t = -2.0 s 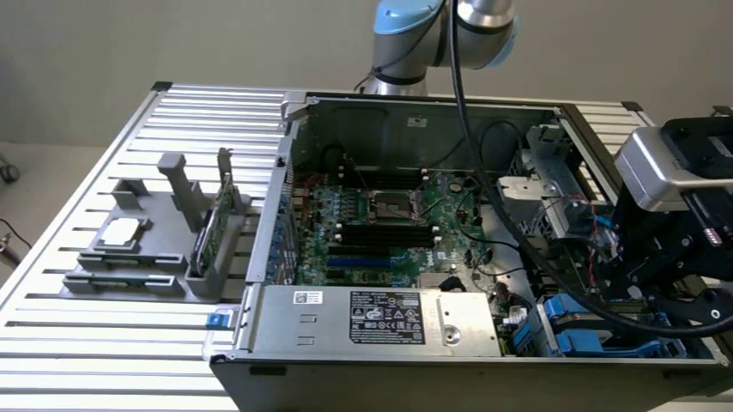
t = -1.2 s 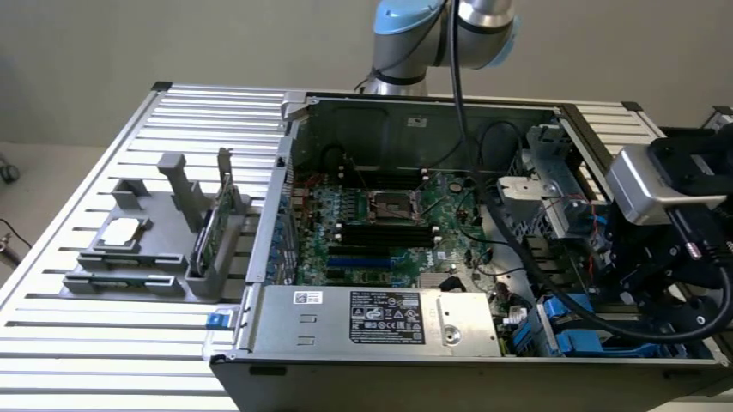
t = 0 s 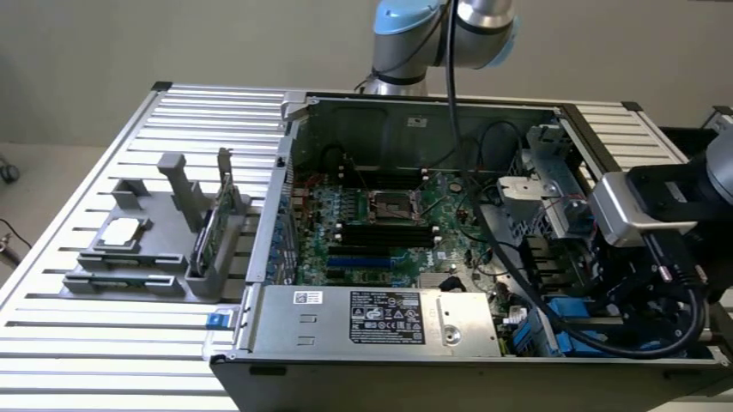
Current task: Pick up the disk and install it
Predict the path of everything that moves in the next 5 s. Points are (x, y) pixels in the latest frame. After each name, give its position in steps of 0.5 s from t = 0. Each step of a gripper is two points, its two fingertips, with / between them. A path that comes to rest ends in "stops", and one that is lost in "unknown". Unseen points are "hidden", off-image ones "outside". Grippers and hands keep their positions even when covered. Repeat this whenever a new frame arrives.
gripper: (597, 295)/(604, 310) (596, 296)/(602, 312) (605, 285)/(612, 301) (615, 273)/(623, 290) (620, 268)/(629, 284) stops

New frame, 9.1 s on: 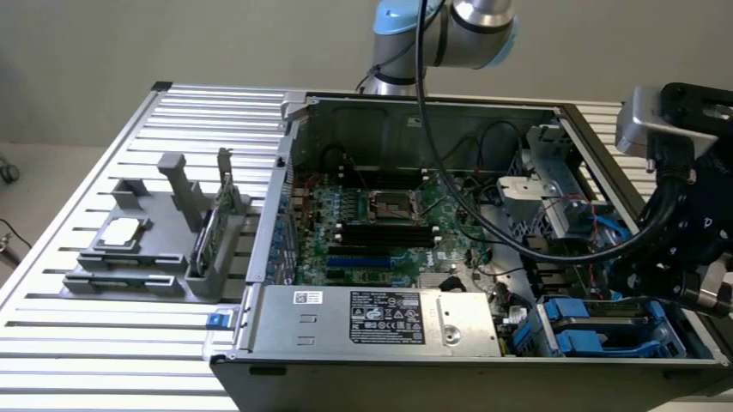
gripper: (629, 273)/(628, 288) (629, 274)/(628, 288) (629, 275)/(627, 289) (630, 275)/(626, 289) (630, 276)/(626, 289) (631, 277)/(626, 289) (633, 277)/(627, 289) (636, 278)/(628, 289) (637, 278)/(629, 288) (641, 276)/(631, 286) (645, 272)/(635, 282)

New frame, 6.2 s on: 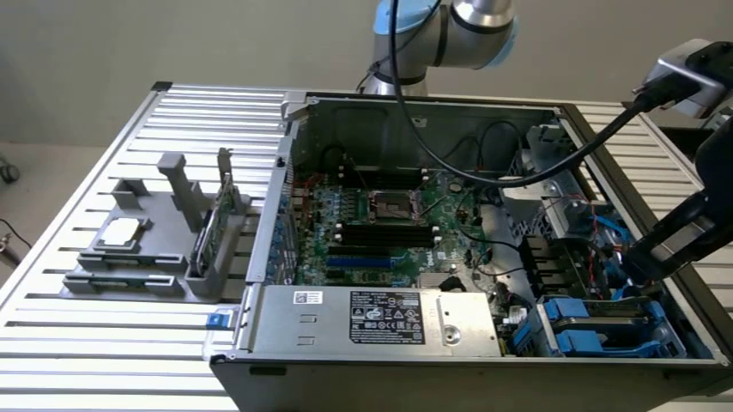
gripper: (651, 263)/(640, 272) (653, 261)/(640, 269) (655, 260)/(641, 267) (657, 260)/(643, 266) (660, 262)/(645, 267) (664, 264)/(647, 268) (667, 267)/(649, 270) (670, 271)/(652, 272) (673, 274)/(654, 274) stops

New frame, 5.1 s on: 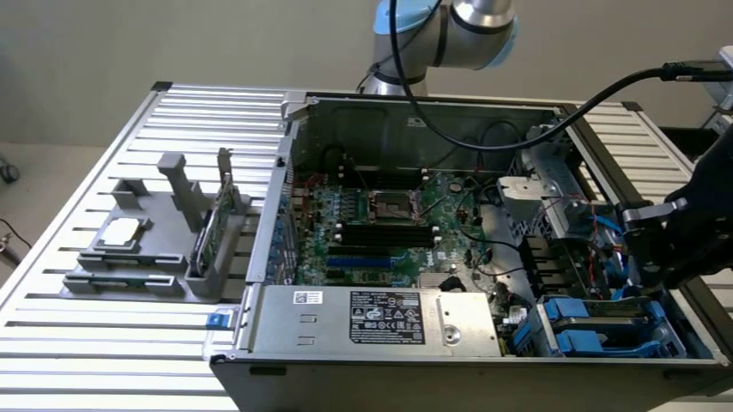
gripper: (674, 277)/(653, 276) (672, 278)/(651, 276) (670, 279)/(650, 276) (670, 279)/(649, 275) (670, 279)/(649, 274) (672, 281)/(651, 275) (674, 283)/(653, 276) (677, 285)/(656, 278) (679, 291)/(657, 282) (678, 299)/(656, 288) (679, 299)/(658, 288)

